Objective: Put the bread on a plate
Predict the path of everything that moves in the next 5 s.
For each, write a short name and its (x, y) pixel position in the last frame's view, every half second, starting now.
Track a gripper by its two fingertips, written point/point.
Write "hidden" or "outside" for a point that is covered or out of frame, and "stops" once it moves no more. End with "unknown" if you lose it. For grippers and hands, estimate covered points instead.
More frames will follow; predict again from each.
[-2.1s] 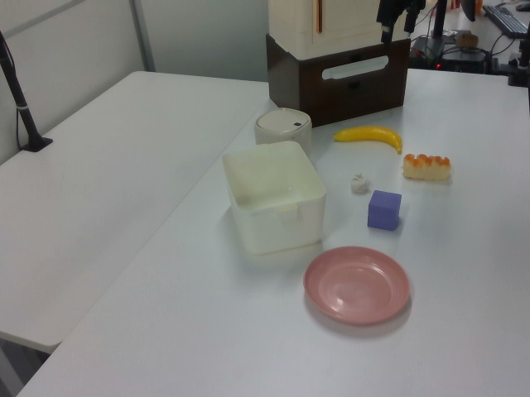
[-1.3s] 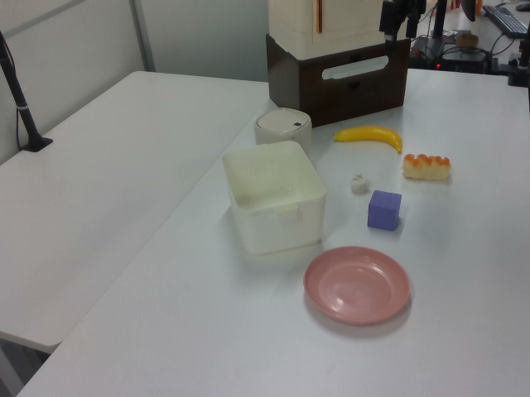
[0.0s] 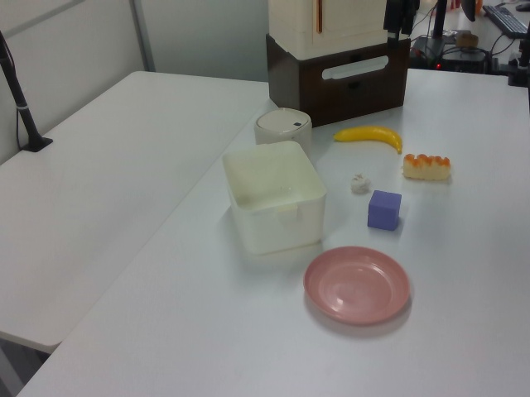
bread roll with orange top: (426, 167) (426, 167) (426, 167) (426, 167) (426, 167) (426, 167) (426, 167) (427, 166) (415, 154) (385, 138) (366, 193)
gripper: (405, 35)/(392, 49) (405, 33)/(392, 48) (406, 34)/(393, 49) (421, 51)/(413, 68) (422, 90)/(418, 112) (428, 128)/(430, 152) (430, 146)/(434, 170) (435, 160)/(437, 170) (427, 153)/(427, 157) (390, 136)/(391, 138) (371, 192)/(373, 195)

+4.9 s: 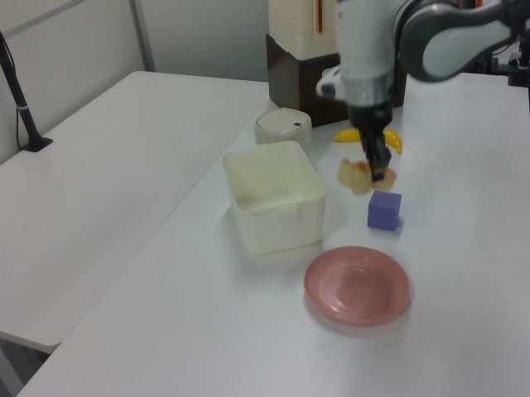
bread roll with orange top: (367, 175) (362, 250) (358, 260) (361, 280) stops
gripper: (376, 176)/(377, 178) (371, 251)/(372, 254) (368, 257)/(370, 264) (357, 230)/(367, 262) (349, 170)/(344, 200) (384, 57)/(363, 66) (420, 23)/(403, 30) (412, 32)/(395, 40) stops

